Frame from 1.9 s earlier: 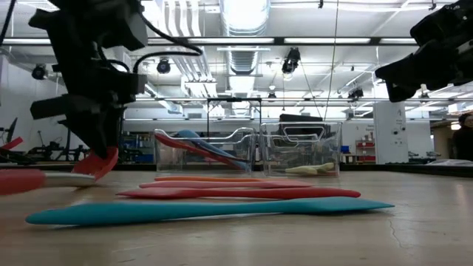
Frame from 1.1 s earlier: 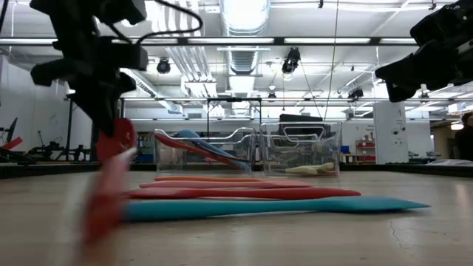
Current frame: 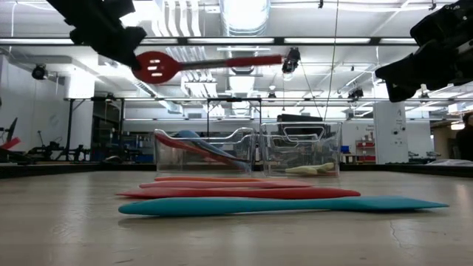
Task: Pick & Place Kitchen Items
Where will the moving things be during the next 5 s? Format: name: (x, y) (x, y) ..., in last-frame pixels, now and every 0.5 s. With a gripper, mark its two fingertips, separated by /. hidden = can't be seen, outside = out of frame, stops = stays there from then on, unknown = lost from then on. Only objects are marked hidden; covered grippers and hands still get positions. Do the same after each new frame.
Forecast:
red slotted spoon: (201, 64) (206, 90) (203, 108) (192, 114) (189, 124) (187, 135) (186, 143) stops
robot's left gripper: (136, 58)/(137, 58) (147, 82)/(147, 82) (153, 103)/(154, 104) (133, 90)/(133, 90) (132, 104)/(133, 104) (136, 106)/(139, 108) (148, 91)/(154, 95) (197, 78)/(196, 75) (229, 109)/(228, 110) (267, 139)/(269, 145) (268, 161)/(269, 170)

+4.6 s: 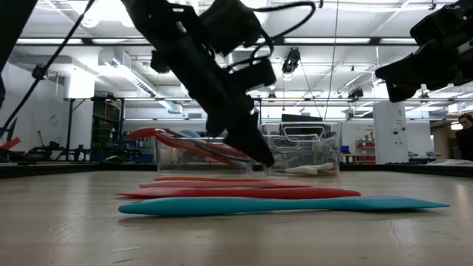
pink spatula: (226, 185) (226, 185) (226, 185) (226, 185) (231, 184) (231, 184) (231, 184) (231, 184) (231, 184) (234, 181) (229, 166)
robot's left gripper: (270, 144)/(272, 151) (268, 163)/(268, 171) (263, 174)/(264, 178) (263, 178)/(263, 180) (260, 170)/(260, 170) (278, 149)/(280, 148) (290, 135)/(295, 135) (289, 155)/(296, 160) (286, 166)/(292, 172) (288, 172)/(292, 178) (262, 146)/(262, 147)

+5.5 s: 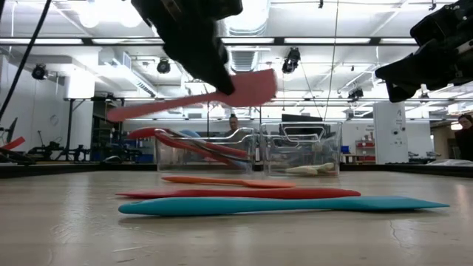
pink spatula: (201, 98) (63, 66) hidden hidden hidden hidden hidden hidden hidden hidden hidden
robot's left gripper: (230, 80)/(230, 79) (90, 65)/(88, 63) outside outside outside outside outside (165, 80)/(149, 75) (175, 155)/(158, 164) (179, 179)/(157, 194) (176, 186)/(162, 194)

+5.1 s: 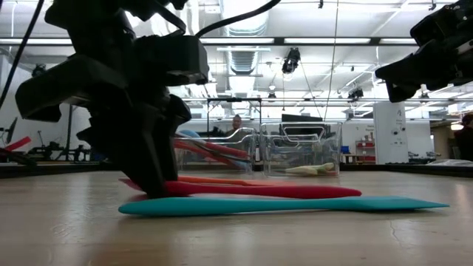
red spatula: (240, 190) (239, 183) (239, 182) (239, 182) (238, 180) (170, 110) (102, 41) hidden hidden hidden hidden
robot's left gripper: (176, 186)/(165, 193) (179, 179)/(176, 180) (178, 174)/(176, 176) (178, 174)/(176, 175) (175, 173)/(172, 175) (133, 128)/(130, 129) (32, 40)/(24, 36) outside outside outside outside

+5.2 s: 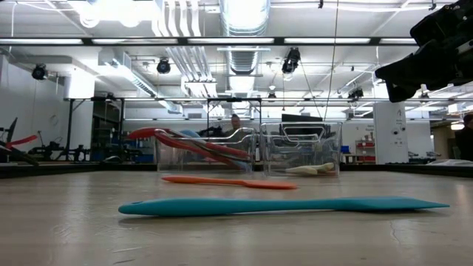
robot's left gripper: outside (1, 25)/outside outside outside outside (201, 65)/(197, 57) (254, 101)/(249, 98) (282, 147)/(283, 148) (271, 172)/(271, 175) (272, 176)/(271, 177) (273, 169)/(273, 169)

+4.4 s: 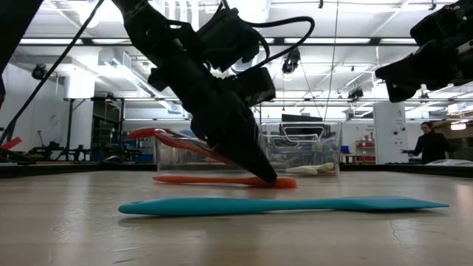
robot's left gripper: (271, 175)/(271, 177) (273, 172)/(273, 173) (273, 167)/(273, 167) (270, 169)/(270, 169) (285, 148)/(285, 149) (275, 169)/(277, 172) (273, 178)/(273, 181) (270, 166)/(270, 166) (251, 151)/(251, 151) (164, 92)/(164, 92) outside

